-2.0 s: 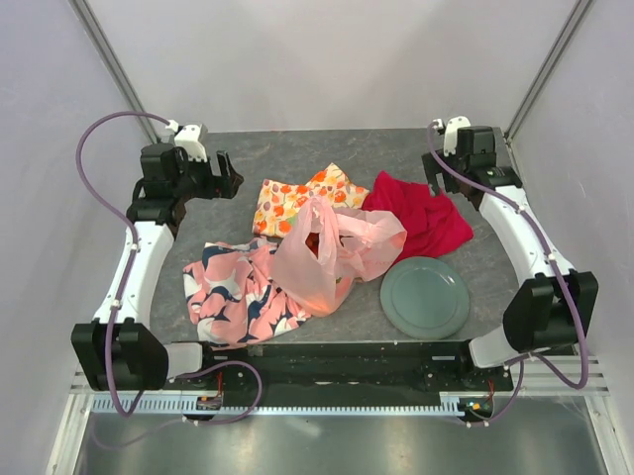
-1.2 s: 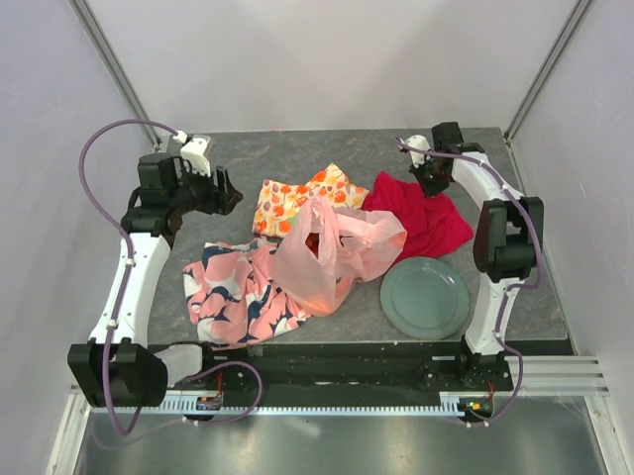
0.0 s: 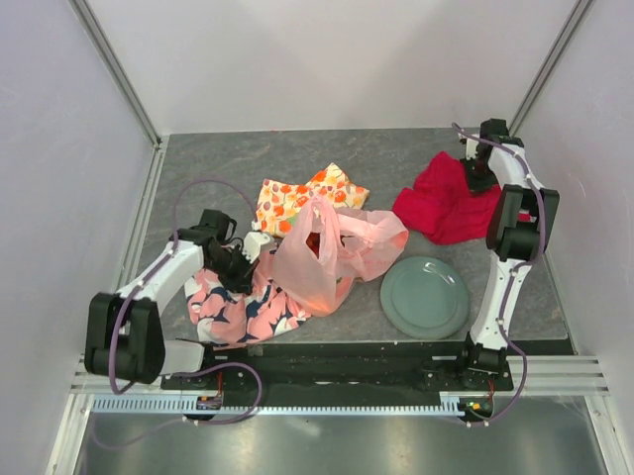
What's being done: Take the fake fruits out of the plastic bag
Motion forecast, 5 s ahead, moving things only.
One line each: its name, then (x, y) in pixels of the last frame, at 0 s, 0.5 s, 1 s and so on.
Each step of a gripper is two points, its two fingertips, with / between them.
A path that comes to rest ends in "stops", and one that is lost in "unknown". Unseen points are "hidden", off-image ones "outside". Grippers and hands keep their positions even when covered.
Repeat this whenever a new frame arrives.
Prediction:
pink plastic bag: (334, 252) (334, 252) (334, 252) (335, 251) (335, 250) (335, 250) (335, 250) (334, 250) (331, 250) (308, 234) (294, 223)
pink and navy patterned cloth: (244, 294) (183, 255) (181, 254) stops
orange floral cloth: (308, 204) (308, 204) (308, 204) (282, 199) (261, 194) (252, 192) stops
grey-green plate: (425, 298) (425, 298) (425, 298) (425, 298) (425, 298) (425, 298) (425, 298) (422, 298) (394, 295) (368, 272) (359, 258)
fake orange: (317, 300) (317, 300) (317, 300) (317, 300) (317, 300) (317, 300) (317, 300) (317, 300) (315, 298) (300, 283) (291, 274)
robot's left gripper: (250, 291)/(250, 291) (192, 250)/(192, 250) (283, 192)/(283, 192) (264, 199)/(264, 199) (214, 183)/(225, 184) (281, 151)/(295, 174) (309, 185)/(316, 210) (257, 165)/(275, 190) (278, 183)/(289, 213) (286, 198)/(297, 234) (274, 168)/(296, 199)
robot's right gripper: (471, 196)/(471, 196) (467, 157)/(467, 157) (462, 164)/(462, 164) (460, 172)/(460, 172) (451, 176)/(463, 173) (441, 265)/(455, 249) (443, 284)/(455, 268) (449, 284)/(460, 275) (432, 283)/(432, 283) (391, 247)/(391, 247) (397, 193)/(413, 181)

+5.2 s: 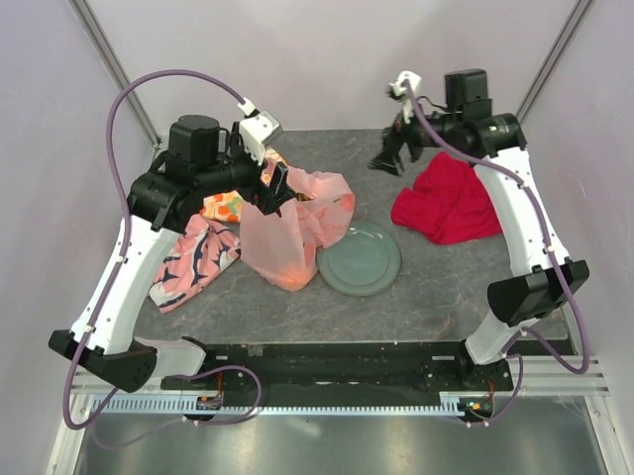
pink plastic bag: (293, 223) (284, 222) (284, 219) (290, 211) (326, 171) (356, 154) (368, 176) (369, 178) (367, 177) (367, 178) (374, 180)
fake orange: (291, 274) (291, 274) (291, 274) (291, 269) (293, 236) (322, 185) hidden hidden hidden hidden hidden
robot's left gripper: (267, 164)/(294, 191) (252, 163)/(275, 163) (269, 165)/(269, 165) (275, 160)/(275, 160) (303, 105)/(303, 105) (297, 141)/(297, 141) (303, 180)/(315, 196) (364, 144)/(380, 166) (371, 120)/(392, 139) (381, 132)/(396, 146) (361, 161)/(361, 161)
robot's right gripper: (369, 164)/(383, 137) (315, 190)/(325, 160) (295, 197)/(300, 166) (286, 184)/(289, 175) (380, 84)/(380, 84) (399, 118)/(399, 118) (409, 213)/(426, 208) (408, 179)/(432, 172) (403, 198)/(428, 188) (398, 212)/(423, 201) (421, 199)/(421, 199)

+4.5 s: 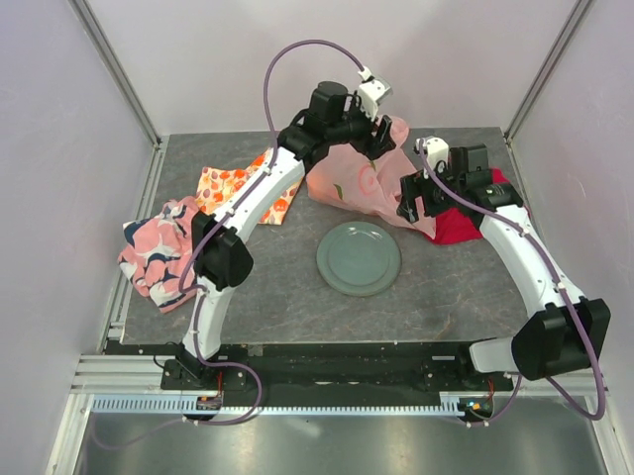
pink plastic bag: (367, 178) (374, 180) (369, 186) (356, 197) (355, 199) (358, 204) (360, 203) (359, 203) (358, 202) (352, 199) (353, 199)
red fake apple: hidden (369, 192) (369, 197) (369, 206) (369, 206) (369, 209) (367, 204) stops
dark purple fake grapes: hidden (348, 184) (346, 192) (343, 205) (344, 208) (345, 209) (347, 205) (345, 204) stops
robot's left gripper: (379, 129)/(396, 145) (368, 158)/(368, 158) (306, 227)/(306, 227) (304, 228)/(304, 228) (304, 224)/(304, 224) (308, 237)/(308, 237) (311, 228)/(311, 228) (313, 226)/(313, 226) (309, 222)/(309, 222) (307, 223)/(307, 223) (307, 229)/(307, 229)
robot's right gripper: (398, 211)/(423, 200) (418, 202)/(418, 202) (438, 201)/(447, 201) (373, 186)/(379, 180) (373, 213)/(377, 210) (381, 223)/(396, 215) (360, 214)/(384, 201) (355, 208)/(380, 193) (350, 193)/(372, 176) (346, 206)/(369, 187) (354, 214)/(375, 196)

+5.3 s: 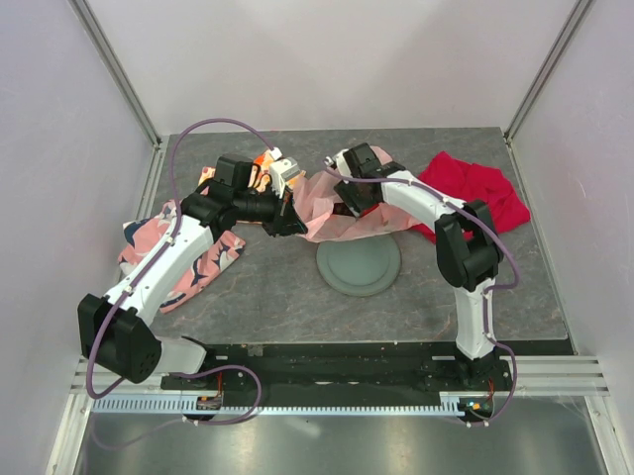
pink plastic bag: (356, 199) (367, 208) (357, 223) (355, 225) (355, 220) (354, 217) (352, 216) (363, 210) (368, 183) (374, 183) (379, 186)
red fake apple: (366, 205) (368, 195) (347, 254) (342, 269) (341, 262) (343, 262) (348, 268) (356, 268) (372, 247) (372, 241) (372, 240)
dark purple fake grapes: (342, 207) (341, 205) hidden hidden hidden hidden hidden hidden hidden (350, 191) (358, 199)
robot's left gripper: (307, 229)/(307, 229) (309, 229)/(309, 229) (306, 219)/(306, 219) (324, 172)/(324, 172) (328, 162)/(328, 162) (330, 172)/(330, 172) (329, 175)/(329, 175) (330, 172)/(330, 172) (332, 151)/(332, 151) (312, 190)/(312, 190) (298, 192)/(313, 206)
robot's right gripper: (358, 211)/(373, 198) (365, 197)/(381, 184) (348, 250)/(352, 242) (342, 263)/(344, 255) (357, 212)/(361, 202) (345, 268)/(347, 263) (345, 268)/(350, 264) (371, 247)/(383, 240) (379, 180)/(399, 167) (384, 164)/(404, 148) (417, 143)/(449, 123)

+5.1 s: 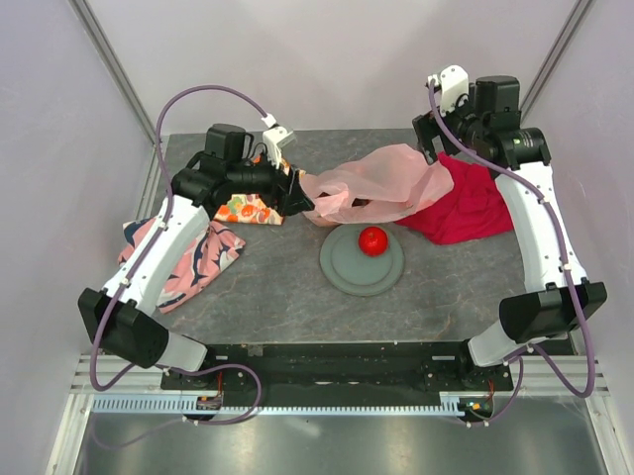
pink plastic bag: (379, 186) (382, 187) (376, 187) (349, 154) (352, 164) (357, 177) (361, 186) (359, 185) (357, 183) (350, 183) (346, 184)
fake orange: (330, 212) (330, 212) (330, 212) (320, 198) hidden hidden hidden hidden (316, 186) (311, 190) (309, 194)
dark purple fake grapes: (359, 200) (359, 200) hidden hidden hidden hidden hidden hidden (343, 187) hidden hidden
robot's left gripper: (298, 189)/(314, 206) (335, 180)/(349, 208) (349, 190)/(349, 190) (301, 74)/(301, 74) (305, 99)/(305, 99) (310, 201)/(310, 201) (305, 195)/(305, 195) (307, 190)/(307, 190) (301, 195)/(301, 195) stops
robot's right gripper: (419, 145)/(451, 125) (423, 169)/(450, 144) (423, 175)/(432, 167) (411, 75)/(411, 75) (449, 58)/(449, 58) (404, 181)/(429, 165) (346, 180)/(349, 176) (334, 211)/(335, 209) (311, 197)/(327, 183) (297, 200)/(316, 181) (299, 204)/(316, 183)

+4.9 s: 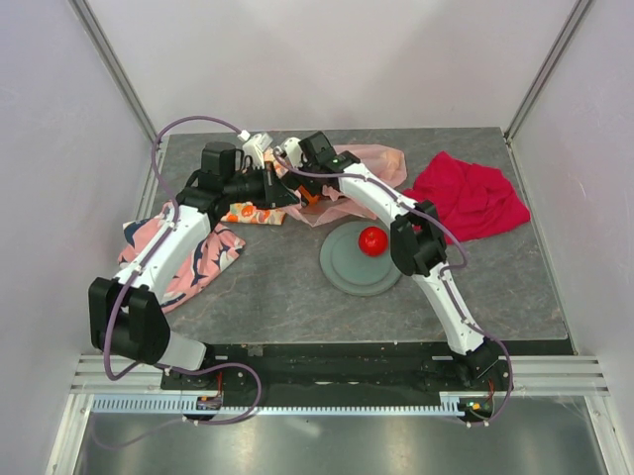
fake orange: (309, 193) (311, 195) (319, 193) (333, 208) (335, 277) hidden (341, 248) stops
robot's left gripper: (299, 199)/(299, 199) (301, 200)/(301, 200) (301, 189)/(301, 189) (297, 181)/(297, 181) (291, 171)/(291, 171) (289, 171)/(289, 171) (290, 173)/(290, 173) (294, 176)/(294, 176) (295, 187)/(295, 187) (294, 214)/(294, 214) (304, 198)/(304, 198)
robot's right gripper: (299, 201)/(317, 181) (304, 199)/(310, 191) (316, 196)/(323, 186) (337, 218)/(340, 207) (342, 284)/(343, 270) (344, 259)/(345, 246) (333, 261)/(336, 229) (360, 180)/(366, 169) (351, 193)/(356, 185) (390, 178)/(406, 162) (343, 173)/(353, 154)

